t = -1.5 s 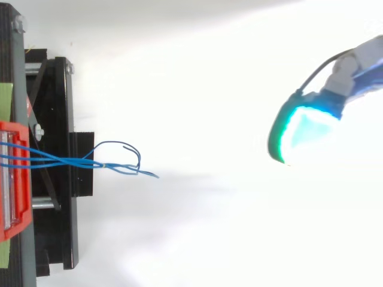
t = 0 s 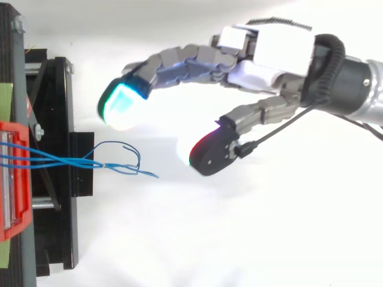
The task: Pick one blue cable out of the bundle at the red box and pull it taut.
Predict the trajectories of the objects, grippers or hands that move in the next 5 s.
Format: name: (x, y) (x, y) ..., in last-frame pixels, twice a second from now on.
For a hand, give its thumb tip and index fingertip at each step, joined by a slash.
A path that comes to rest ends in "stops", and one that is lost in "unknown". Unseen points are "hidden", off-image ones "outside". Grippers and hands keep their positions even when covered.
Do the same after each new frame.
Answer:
blue cable: (84, 164) (87, 172) (89, 180) (96, 180) (100, 173) (100, 167) (103, 164) (110, 158) stops
blue cable: (79, 158) (83, 164) (86, 171) (93, 176) (97, 170) (97, 164) (100, 159) (106, 154) (106, 155) stops
blue cable: (83, 163) (85, 171) (87, 178) (93, 179) (97, 173) (97, 167) (100, 163) (105, 158) stops
robot hand: (191, 167)/(114, 126) (178, 193)/(108, 160) (164, 220)/(102, 195) (152, 217)/(111, 203) (142, 204)/(114, 197) (140, 199)/(113, 190) (149, 199)/(117, 185) (152, 191)/(123, 182) (151, 195)/(122, 184) (150, 199)/(121, 187) (143, 195)/(126, 188)

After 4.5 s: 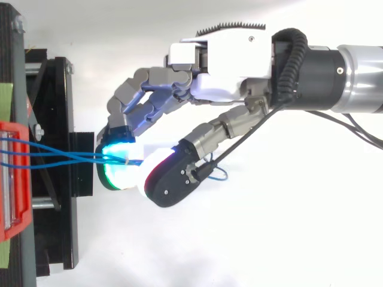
blue cable: (105, 161) (105, 161) (106, 163) (106, 163) (106, 162) (106, 165) (106, 165) (106, 166) stops
robot hand: (150, 199)/(121, 187) (143, 195)/(126, 188) (145, 200)/(124, 190) (145, 200)/(124, 190) (141, 199)/(126, 190) (147, 209)/(124, 191) (143, 206)/(123, 192) (144, 212)/(124, 193) (147, 214)/(121, 194) (138, 204)/(120, 195) (134, 206)/(123, 196)

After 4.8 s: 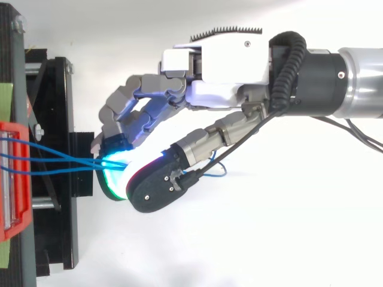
blue cable: (108, 163) (108, 166) (108, 169) (108, 170) (109, 165) (109, 167) stops
robot hand: (131, 202)/(123, 196) (139, 212)/(122, 197) (146, 222)/(121, 197) (153, 229)/(119, 197) (135, 203)/(123, 198) (136, 212)/(124, 198) (138, 213)/(125, 198) (139, 213)/(126, 198) (141, 216)/(126, 198) (151, 229)/(122, 199) (138, 209)/(124, 200)

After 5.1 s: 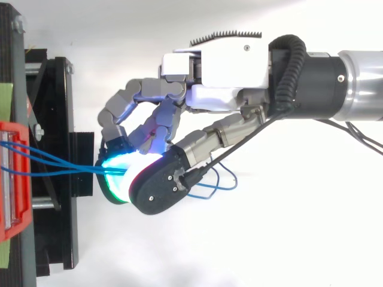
blue cable: (110, 169) (109, 171) (109, 175) (110, 172) (110, 173) (112, 174) (114, 175) (114, 178) (114, 182) stops
blue cable: (109, 173) (107, 173) (107, 178) (108, 174) (107, 176) (107, 178) (108, 179) (106, 183) (104, 187) stops
robot hand: (134, 204)/(124, 200) (138, 216)/(125, 199) (152, 233)/(124, 202) (140, 216)/(131, 202) (148, 229)/(134, 202) (140, 220)/(134, 202) (131, 211)/(135, 203) (136, 218)/(132, 204) (141, 225)/(129, 206) stops

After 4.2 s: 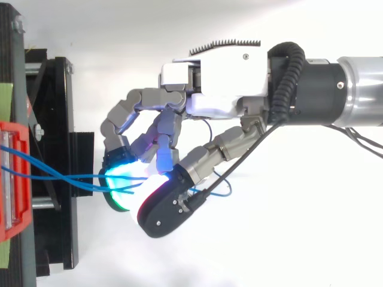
blue cable: (114, 183) (114, 183) (114, 183) (114, 184) (111, 187) (112, 187) (114, 187) (115, 190) stops
blue cable: (104, 189) (103, 189) (102, 190) (102, 190) (100, 194) (101, 198) (103, 198) (103, 200) (103, 202) stops
robot hand: (143, 228)/(127, 207) (141, 226)/(127, 207) (138, 225)/(126, 208) (136, 223)/(126, 209) (146, 235)/(119, 211) (144, 232)/(120, 211) (134, 221)/(121, 211) (136, 227)/(121, 213) (136, 228)/(121, 214) (136, 228)/(120, 214) (136, 228)/(118, 214)

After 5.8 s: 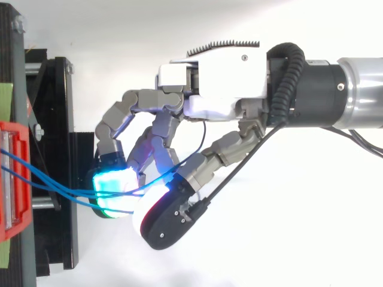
blue cable: (111, 193) (116, 188) (119, 172) (119, 172) (119, 172) (117, 169) (116, 158) (113, 155) (105, 163) (100, 169) (107, 168)
blue cable: (114, 190) (114, 192) (114, 192) (114, 192) (113, 192) (114, 188) (111, 167) (110, 163) stops
blue cable: (99, 207) (89, 218) (73, 203) (73, 203) (73, 204) (72, 202) (67, 193) (67, 190) (67, 188) stops
robot hand: (145, 241)/(116, 215) (136, 227)/(116, 215) (133, 224)/(118, 215) (141, 238)/(117, 215) (133, 221)/(119, 215) (131, 215)/(126, 206) (140, 212)/(119, 184) (131, 186)/(116, 171) (135, 193)/(116, 169) (137, 196)/(116, 168) (126, 180)/(119, 168)

